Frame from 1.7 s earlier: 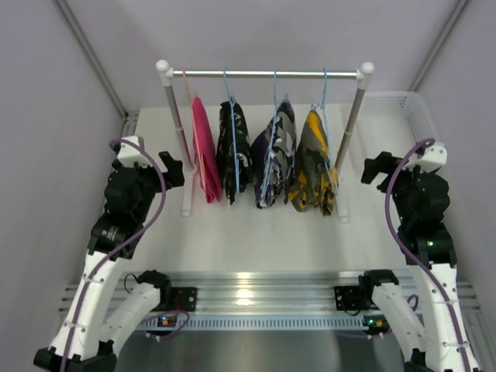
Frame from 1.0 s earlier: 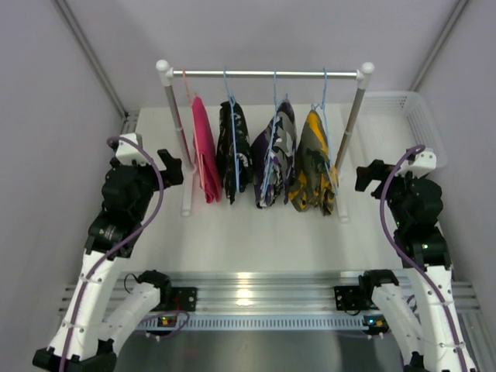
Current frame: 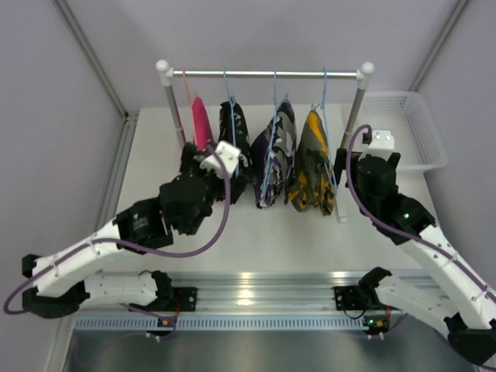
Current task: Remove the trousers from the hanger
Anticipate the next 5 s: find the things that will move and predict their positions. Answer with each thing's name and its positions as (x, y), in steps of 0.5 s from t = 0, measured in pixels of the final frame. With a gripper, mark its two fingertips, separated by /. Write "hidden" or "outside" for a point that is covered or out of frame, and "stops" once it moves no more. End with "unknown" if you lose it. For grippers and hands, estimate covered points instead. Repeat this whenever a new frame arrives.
yellow and olive camouflage trousers: (312, 167) (312, 167) (312, 167) (312, 167) (312, 167) (312, 167) (312, 167) (312, 165) (310, 162) (309, 161) (308, 158)
light blue wire hanger: (326, 136) (326, 136) (326, 136) (326, 136) (326, 136) (326, 136) (326, 136) (323, 135) (319, 133) (317, 133) (317, 129)
robot's left gripper: (204, 153)/(238, 170) (181, 168)/(214, 177) (183, 152)/(218, 158) (222, 132)/(258, 143) (278, 119)/(311, 136) (309, 109)/(343, 126) (316, 118)/(347, 133) (325, 110)/(331, 113) (326, 109)/(326, 109) (324, 108)/(324, 108) (324, 103)/(324, 103)
robot's right gripper: (339, 164)/(372, 166) (338, 174)/(369, 176) (342, 170)/(375, 172) (343, 169)/(376, 171) (355, 167)/(389, 173) (360, 167)/(394, 174) (357, 170)/(391, 177) stops

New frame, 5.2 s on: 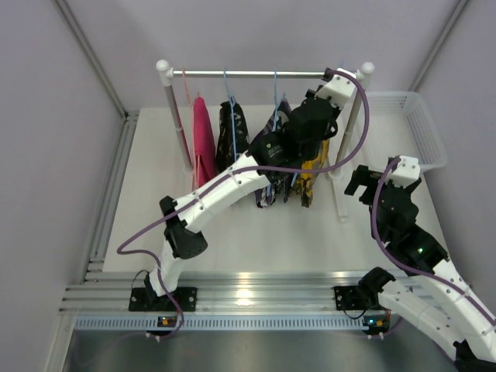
yellow and olive camouflage trousers: (308, 154) (308, 160) (308, 166) (309, 176) (303, 187) (314, 199) (316, 192) (332, 187) (328, 176) (321, 151) (319, 150)
light blue wire hanger: (317, 126) (316, 132) (315, 138) (310, 148) (305, 166) (309, 175) (321, 173) (337, 164) (333, 153) (321, 130) (319, 129)
robot's left gripper: (324, 99)/(324, 99) (327, 103)/(327, 103) (322, 104)/(322, 104) (323, 122)/(323, 122) (319, 137)/(319, 137) (325, 149)/(325, 149) (330, 144)/(330, 144) (343, 142)/(343, 142) (337, 130)/(337, 130) (324, 103)/(324, 103) (322, 100)/(322, 100)
robot's right gripper: (354, 171)/(387, 177) (353, 172)/(386, 178) (349, 174)/(382, 178) (334, 181)/(363, 176) (326, 180)/(351, 176) (318, 180)/(343, 176) (312, 197)/(333, 185) (311, 202)/(332, 190) (314, 194)/(338, 184) (299, 212)/(317, 197) (301, 208)/(320, 195)

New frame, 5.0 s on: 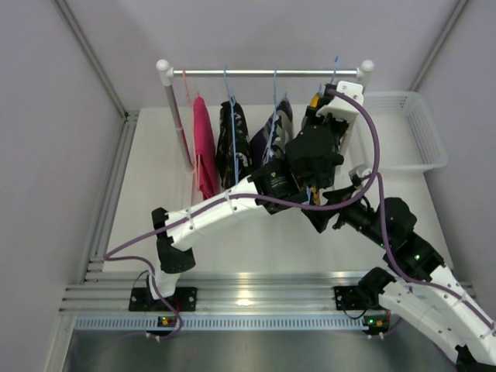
yellow and olive camouflage trousers: (319, 150) (319, 166) (320, 170) (319, 174) (317, 179) (314, 186) (309, 195) (310, 202) (323, 199) (365, 190) (387, 214)
light blue wire hanger: (319, 129) (322, 147) (323, 151) (322, 156) (319, 160) (317, 165) (315, 170) (313, 168) (309, 167) (304, 170) (302, 171)
robot's left gripper: (323, 101)/(323, 101) (328, 118)/(328, 118) (329, 122)/(329, 122) (331, 126)/(331, 126) (325, 130)/(325, 130) (322, 138)/(322, 138) (321, 143)/(321, 143) (317, 140)/(317, 140) (312, 140)/(312, 140) (308, 145)/(308, 145) (307, 146)/(307, 146)
robot's right gripper: (301, 208)/(321, 194) (306, 199)/(322, 190) (304, 194)/(320, 186) (309, 190)/(314, 187) (313, 188)/(313, 188) (315, 184)/(315, 184) (319, 180)/(320, 180) (330, 181)/(330, 181) (355, 177)/(355, 177) (400, 150)/(401, 150) (438, 142)/(438, 142)

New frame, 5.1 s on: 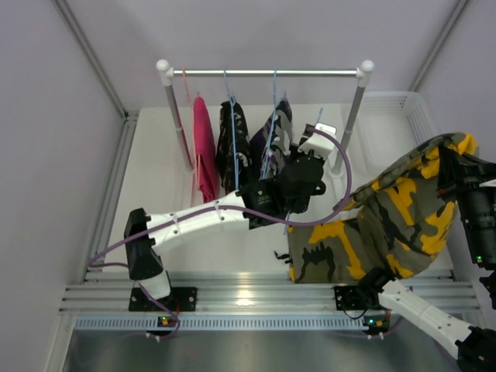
yellow and olive camouflage trousers: (390, 219) (377, 211) (362, 212) (352, 220) (346, 226) (345, 227) (344, 227) (343, 228) (345, 228) (351, 224) (381, 205)
light blue wire hanger: (301, 171) (290, 171) (294, 167) (302, 149) (307, 136) (307, 134) (306, 132) (305, 130) (306, 127) stops
robot's left gripper: (307, 146)/(307, 146) (297, 146)/(297, 146) (303, 141)/(303, 141) (320, 128)/(320, 128) (314, 105)/(314, 105) (310, 102)/(310, 102) (308, 107)/(310, 107) (298, 121)/(326, 128) (295, 123)/(328, 132) (279, 132)/(317, 143) (239, 142)/(279, 150)
robot's right gripper: (442, 142)/(442, 142) (436, 120)/(436, 120) (416, 120)/(416, 120) (399, 147)/(399, 147) (376, 162)/(376, 162) (373, 164)/(373, 164) (372, 165)/(372, 165) (372, 165)/(372, 165) (373, 165)/(373, 165) (392, 159)/(392, 159) (442, 115)/(442, 115)

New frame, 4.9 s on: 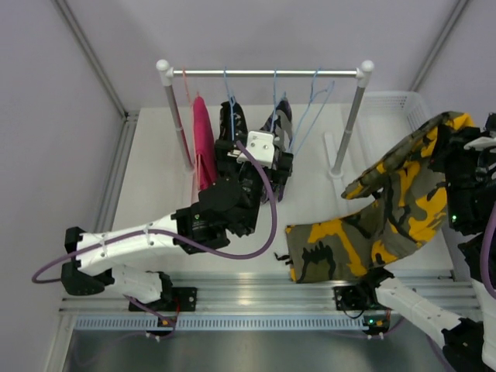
yellow and olive camouflage trousers: (383, 208) (372, 188) (373, 188) (374, 189) (375, 190) (374, 191) (374, 192) (373, 193) stops
robot's left gripper: (240, 139)/(280, 147) (229, 151)/(267, 159) (227, 157)/(264, 166) (225, 161)/(262, 170) (225, 162)/(262, 171) (226, 165)/(261, 174) (220, 170)/(256, 179) (221, 173)/(255, 182) (224, 178)/(258, 187) stops
robot's right gripper: (442, 122)/(442, 122) (433, 85)/(433, 85) (457, 89)/(457, 89) (437, 80)/(437, 80) (416, 91)/(421, 93) (400, 88)/(422, 99) (392, 114)/(419, 121) (328, 202)/(349, 205) (331, 212)/(354, 216) (328, 209)/(351, 213) (330, 211)/(343, 213)

